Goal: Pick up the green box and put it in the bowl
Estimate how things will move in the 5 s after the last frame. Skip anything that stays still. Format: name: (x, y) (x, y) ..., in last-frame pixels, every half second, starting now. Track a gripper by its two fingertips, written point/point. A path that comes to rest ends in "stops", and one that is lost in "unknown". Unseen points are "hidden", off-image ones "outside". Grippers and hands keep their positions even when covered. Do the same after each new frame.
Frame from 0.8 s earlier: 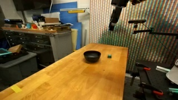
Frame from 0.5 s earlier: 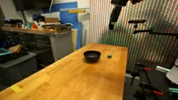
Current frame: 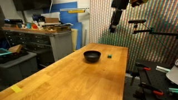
gripper: (111, 29)/(112, 32) (110, 32)/(111, 35) (112, 36)/(113, 40) (112, 41)/(113, 45) (111, 45)/(111, 49) (110, 48)/(110, 52) (110, 50)/(110, 55) (109, 52)/(109, 56) (110, 54)/(110, 57) (110, 56)/(110, 57) (108, 55)/(108, 56)

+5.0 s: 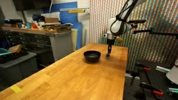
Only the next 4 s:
green box: (108, 56) (106, 49) (101, 50) (96, 51) (93, 54) (92, 57) stops
gripper: (108, 55)/(108, 56) (107, 49)/(107, 50) (102, 45)/(103, 46) (96, 48)/(96, 50) (93, 52)/(93, 54) (91, 52)/(91, 55) (92, 49)/(91, 52) (94, 42)/(93, 46) (100, 40)/(98, 44)

